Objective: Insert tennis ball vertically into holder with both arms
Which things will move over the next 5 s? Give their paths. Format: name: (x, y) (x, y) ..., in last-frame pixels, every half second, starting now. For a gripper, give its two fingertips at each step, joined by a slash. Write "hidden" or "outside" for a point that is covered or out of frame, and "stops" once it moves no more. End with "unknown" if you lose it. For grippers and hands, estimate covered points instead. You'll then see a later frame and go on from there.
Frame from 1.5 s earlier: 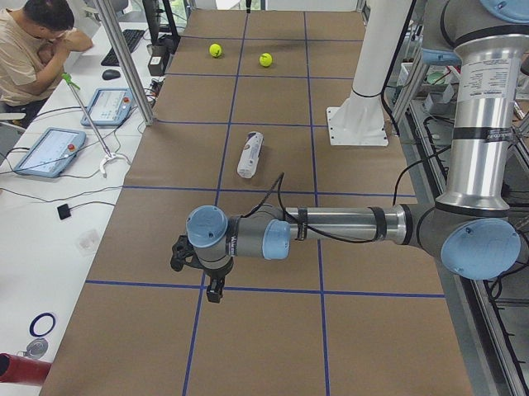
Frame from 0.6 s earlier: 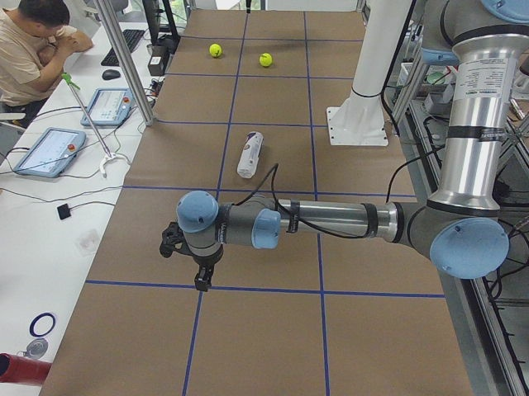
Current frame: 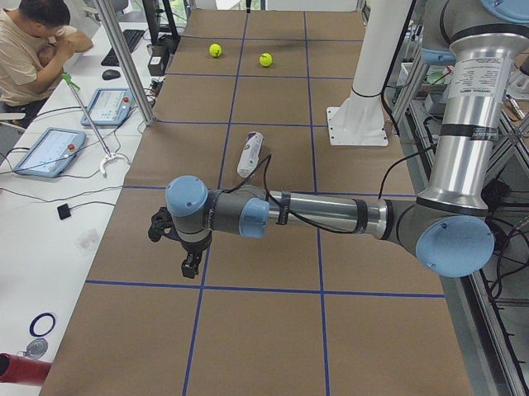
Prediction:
robot's left gripper: (195, 272)/(207, 244) (182, 233)/(200, 212) (181, 180)/(204, 170) (189, 132)/(211, 126) (219, 117)/(240, 115) (231, 126)/(251, 129) (239, 133)/(258, 136) (242, 138)/(261, 141) (245, 140)/(264, 143) stops

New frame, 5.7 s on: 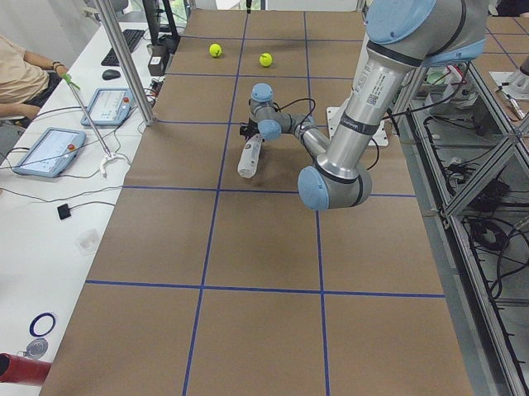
clear tennis ball can with white label: (251, 153) (249, 131) (248, 109) (245, 89) (240, 78) (248, 87) (252, 92) (255, 96) (257, 99) (259, 102) (260, 104)
robot's left gripper: (247, 140)/(263, 141) (248, 121)/(263, 122) (241, 91)/(257, 90) (230, 62)/(246, 57) (225, 59)/(240, 51) (234, 71)/(248, 63) (247, 78)/(261, 71) (249, 78)/(263, 72) (246, 83)/(260, 77) (248, 87)/(262, 80) (247, 89)/(263, 81)

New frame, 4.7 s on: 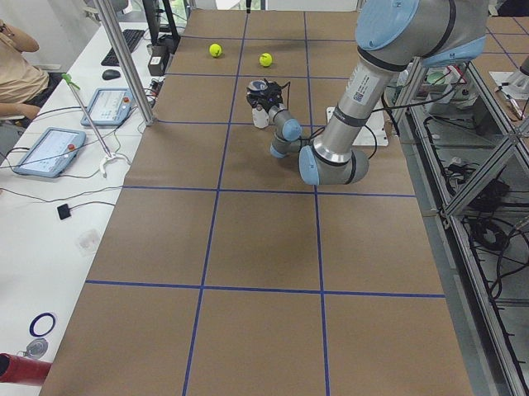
robot's left gripper: (249, 88)/(263, 81) (246, 89)/(262, 80) (244, 86)/(260, 77) (242, 82)/(259, 73) (245, 83)/(263, 76) (248, 91)/(268, 86) (249, 101)/(268, 96) (255, 105)/(273, 100) (256, 101)/(274, 96) stops

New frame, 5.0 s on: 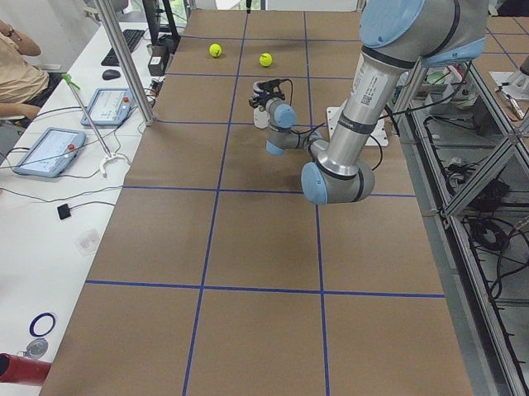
robot's right gripper: (248, 15)/(249, 8) (248, 15)/(249, 8) (248, 15)/(249, 8) (248, 16)/(249, 9) (249, 26)/(251, 19) (254, 42)/(256, 34) (260, 51)/(261, 43) (262, 57)/(263, 49) (263, 63)/(263, 54) (264, 65)/(264, 58) (264, 64)/(264, 58)

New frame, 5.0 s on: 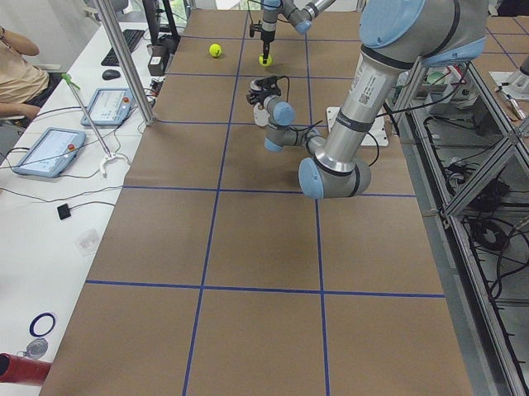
yellow tennis ball: (265, 59) (260, 54) (254, 49) (253, 54) (253, 63) (257, 70) (260, 80) (261, 102) (262, 120) stops
robot's right gripper: (264, 65)/(264, 59) (257, 56)/(258, 51) (250, 53)/(253, 48) (248, 55)/(253, 52) (250, 68)/(255, 63) (257, 79)/(261, 72) (256, 82)/(261, 75) (255, 81)/(261, 71) (255, 79)/(261, 70) (244, 63)/(247, 53) (230, 41)/(230, 32)

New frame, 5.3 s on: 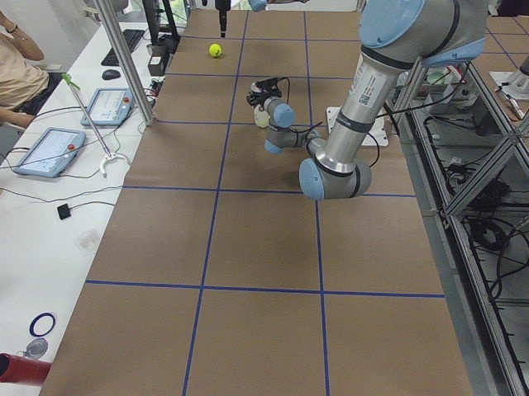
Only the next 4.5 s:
yellow tennis ball: (215, 50) (215, 50) (215, 50) (215, 50) (214, 49) (213, 49) (213, 47) (219, 44) (225, 41) (228, 39)
robot's right gripper: (223, 39)/(223, 30) (216, 43)/(214, 35) (216, 47)/(215, 39) (216, 49)/(215, 41) (216, 54)/(214, 44) (217, 57)/(216, 49) (213, 54)/(213, 47) (211, 49)/(213, 44) (224, 43)/(228, 39) (240, 52)/(244, 47)

